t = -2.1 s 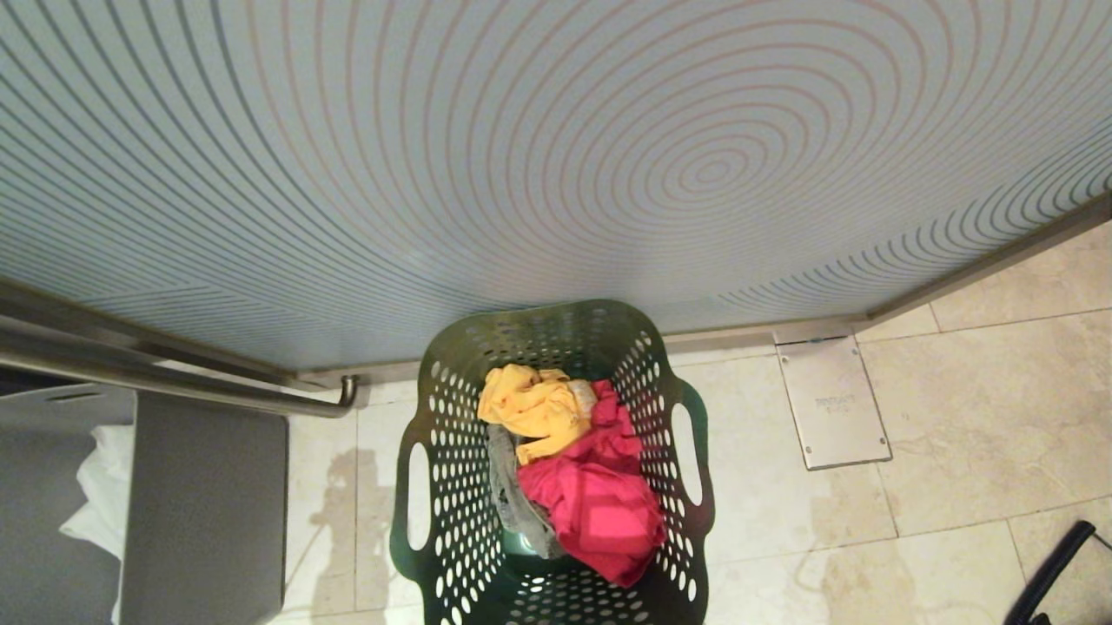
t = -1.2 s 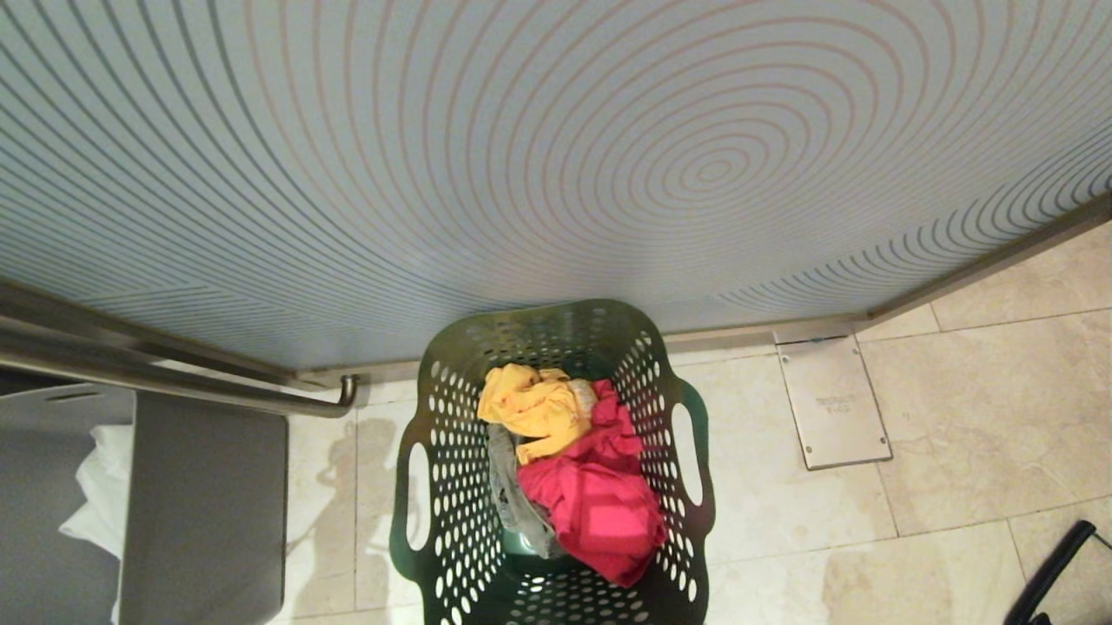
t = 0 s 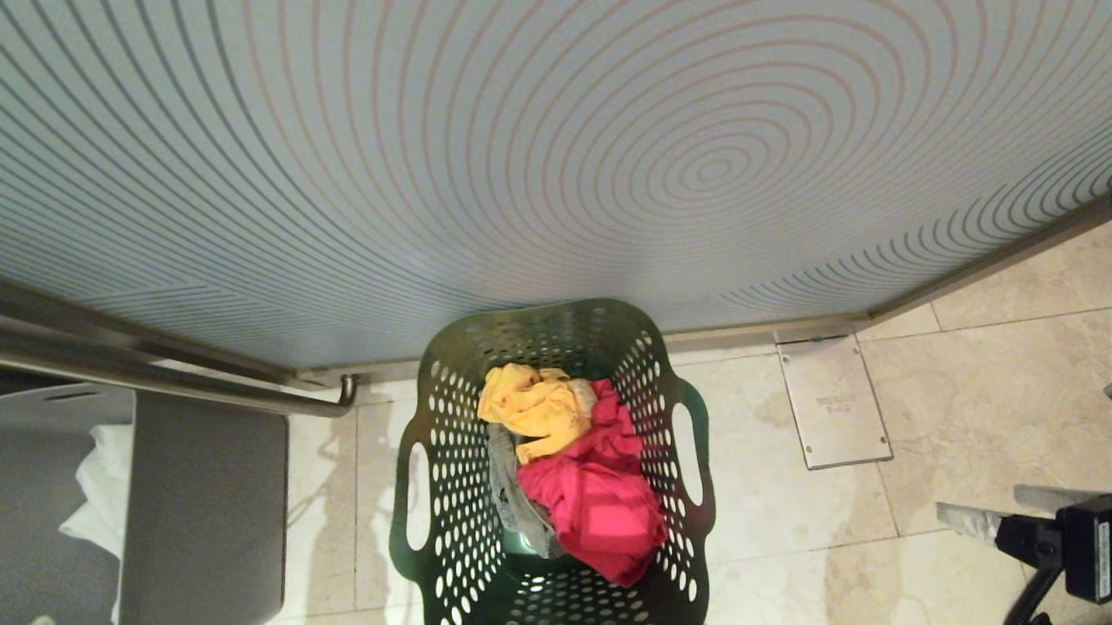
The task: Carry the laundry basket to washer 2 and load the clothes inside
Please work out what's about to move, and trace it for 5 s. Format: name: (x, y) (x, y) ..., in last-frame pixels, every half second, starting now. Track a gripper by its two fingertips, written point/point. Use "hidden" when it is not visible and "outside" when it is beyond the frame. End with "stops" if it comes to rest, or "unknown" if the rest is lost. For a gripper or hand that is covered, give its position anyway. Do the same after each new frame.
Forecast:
left gripper: outside outside outside (340, 559)/(328, 565) (349, 573)/(339, 578) (346, 575)/(336, 581) (345, 578)/(334, 585) (343, 583)/(332, 590) (339, 590)/(330, 597) stops
right gripper: (938, 510)/(1015, 493) (891, 467)/(944, 460) (844, 424)/(873, 427) (793, 398)/(810, 406) (737, 399)/(754, 406) (690, 411)/(702, 416) (670, 428)/(681, 433) (654, 432)/(665, 438) (645, 420)/(655, 425) (626, 438)/(638, 442) (612, 452)/(625, 456)

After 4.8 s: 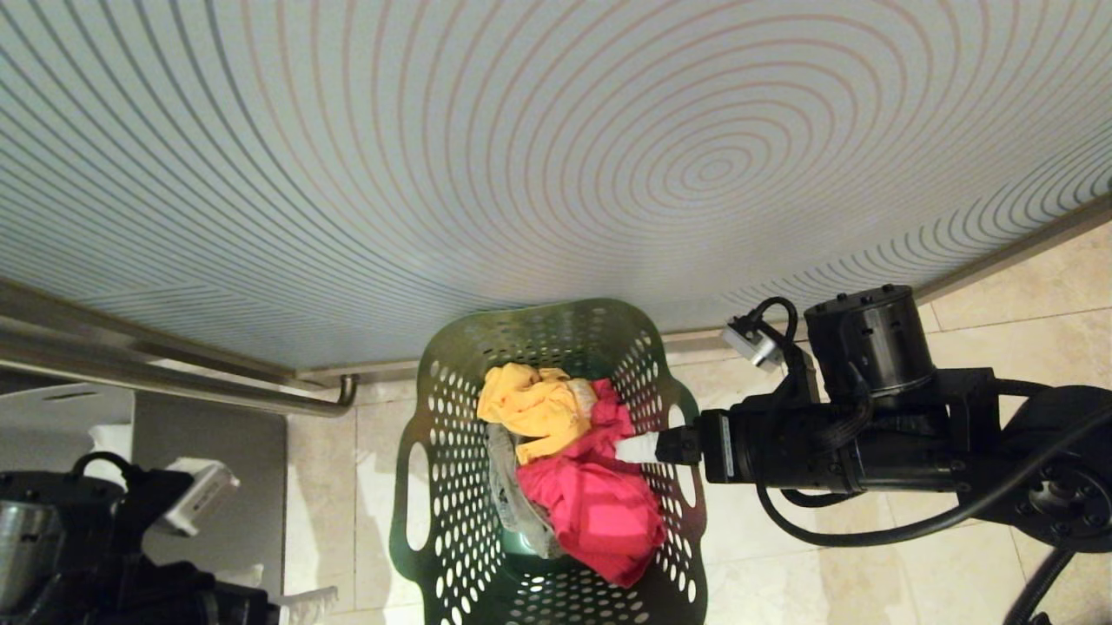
left gripper: (337, 595)/(328, 602) (344, 590)/(335, 597) (381, 592)/(371, 599) (428, 548)/(419, 554) (466, 520)/(454, 526) (494, 511)/(479, 520) (499, 515)/(483, 522) (495, 516)/(486, 521) stops
right gripper: (615, 448)/(627, 451) (610, 458)/(622, 462) (610, 465)/(621, 470) (610, 470)/(620, 475) (609, 470)/(619, 476) (605, 473)/(615, 478) (598, 467)/(608, 472) (607, 467)/(612, 472) (618, 463)/(621, 468) (625, 464)/(629, 469) (633, 466)/(637, 472)

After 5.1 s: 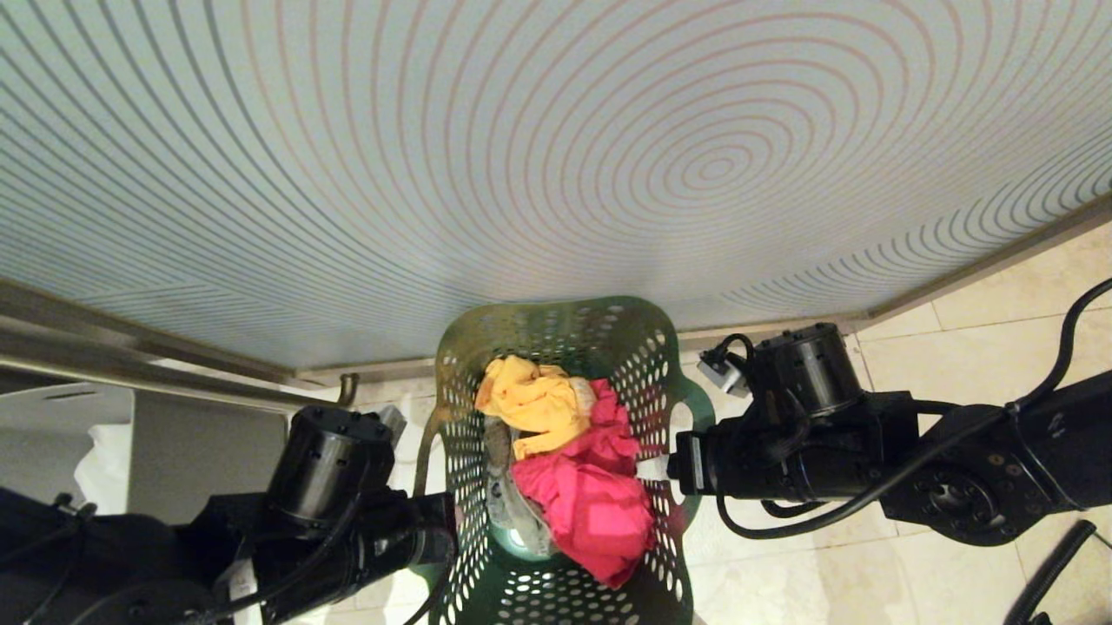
green laundry basket: (561, 477) (563, 482) (561, 495) (565, 497) (566, 498) (566, 498) (565, 500) (566, 504) (564, 508) stops
left gripper: (486, 512)/(483, 517) (486, 515)/(483, 520) (490, 526)/(486, 531) (496, 530)/(492, 536) (502, 545)/(499, 550) stops
right gripper: (636, 467)/(639, 472) (642, 470)/(645, 475) (645, 470)/(648, 476) (647, 467)/(651, 472) (638, 441)/(641, 446) (632, 437)/(635, 443) (628, 441)/(632, 446) (627, 446)/(631, 451) stops

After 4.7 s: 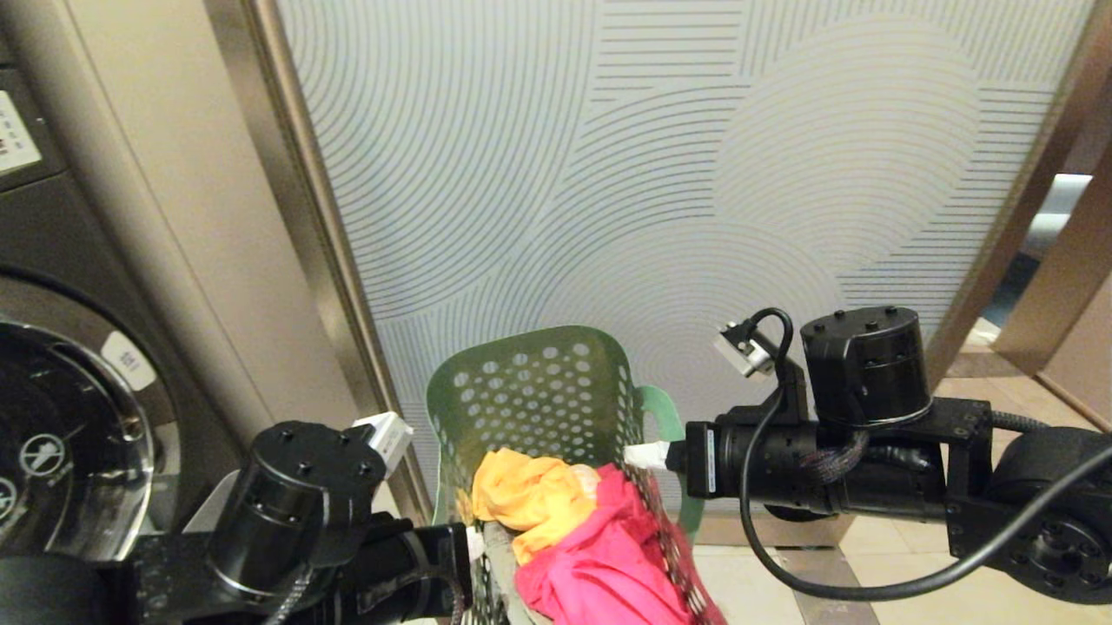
green laundry basket: (561, 514) (560, 514) (558, 514) (555, 514) (554, 515) (551, 516) (550, 517) (553, 525) (561, 534) (611, 539) (678, 529)
left gripper: (499, 542)/(495, 547) (498, 546)/(494, 551) (495, 549)/(492, 554) (490, 552)/(486, 557) (485, 558)/(482, 563) (482, 561)/(479, 566) (481, 563)/(478, 568) (475, 574)/(472, 579) (484, 573)/(481, 578) (548, 532)/(544, 537) (629, 491)/(626, 498)
right gripper: (624, 453)/(627, 458) (624, 454)/(627, 459) (624, 455)/(627, 460) (624, 454)/(627, 459) (624, 454)/(627, 459) (622, 452)/(625, 457) (623, 448)/(626, 454) (627, 453)/(631, 458) (639, 455)/(642, 460) (674, 450)/(678, 455) (723, 412)/(727, 417)

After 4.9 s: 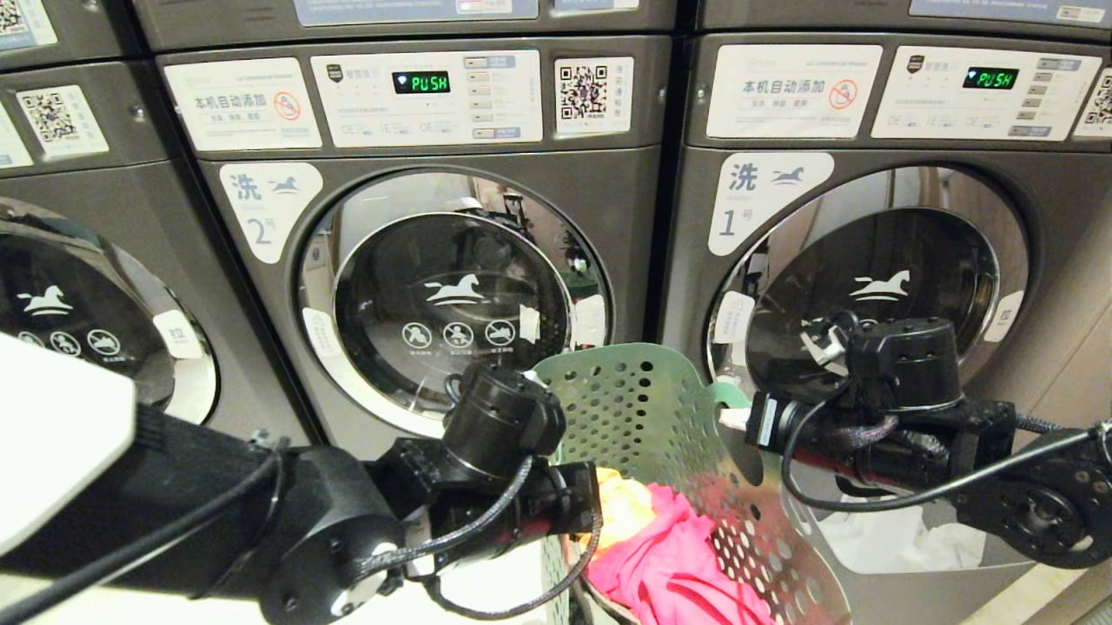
green laundry basket: (674, 529) (707, 528) (728, 524) (747, 522) (737, 545) (705, 527) (696, 519) stops
left gripper: (622, 491)/(619, 498) (674, 490)/(671, 497) (700, 487)/(697, 494) (723, 485)/(719, 492) (723, 498)/(719, 505) (712, 502)/(709, 509) (699, 505)/(695, 517) (684, 507)/(679, 527) (665, 515)/(659, 547) (645, 521)/(638, 563) (624, 524)/(618, 573)
right gripper: (719, 413)/(723, 418) (747, 403)/(750, 409) (772, 409)/(776, 414) (796, 416)/(799, 421) (794, 434)/(798, 439) (794, 443)/(798, 448) (794, 447)/(796, 455) (794, 449)/(793, 461) (800, 452)/(797, 469) (806, 457)/(802, 480) (811, 469)/(805, 492)

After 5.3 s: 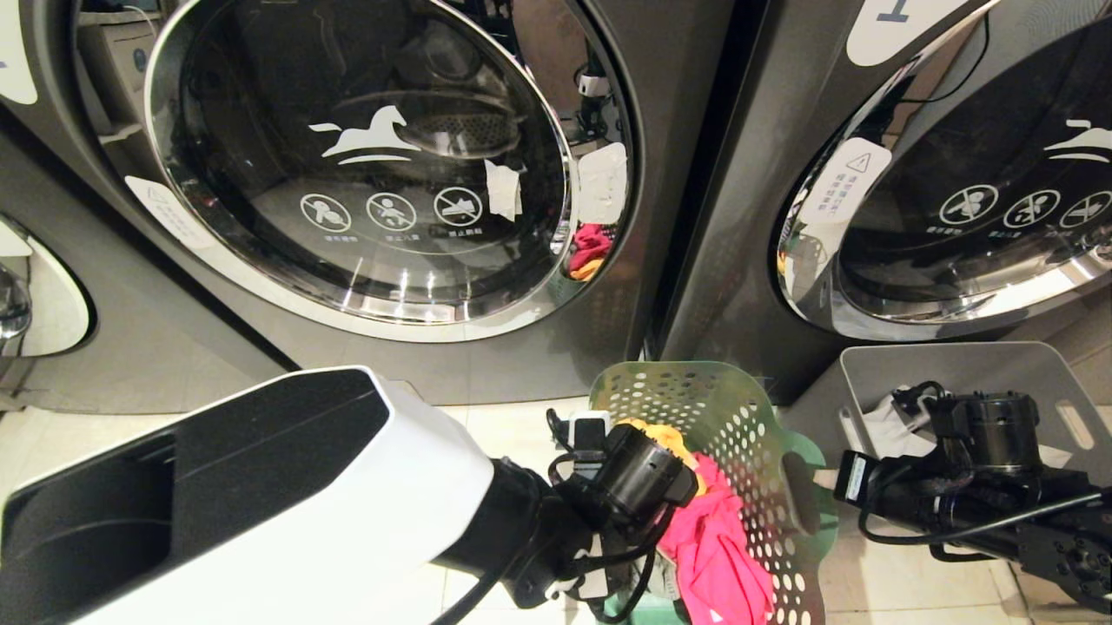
green laundry basket: (700, 517) (700, 517) (700, 517) (701, 517) (702, 517) (726, 511) (752, 498) (760, 494) (784, 491) (782, 492) (771, 496)
left gripper: (608, 529)/(603, 582) (593, 525)/(586, 581) (573, 521)/(566, 580) (543, 511)/(530, 573) (521, 490)/(502, 556) (516, 481)/(497, 547) (520, 483)/(500, 549) (522, 485)/(503, 551) (526, 488)/(506, 554) (519, 496)/(497, 561) (509, 498)/(486, 564)
right gripper: (813, 476)/(806, 498) (815, 472)/(807, 494) (804, 470)/(799, 493) (785, 476)/(785, 493) (792, 477)/(794, 486) (823, 476)/(825, 482) (843, 460)/(844, 465) (851, 452)/(853, 457) (874, 455)/(876, 460) stops

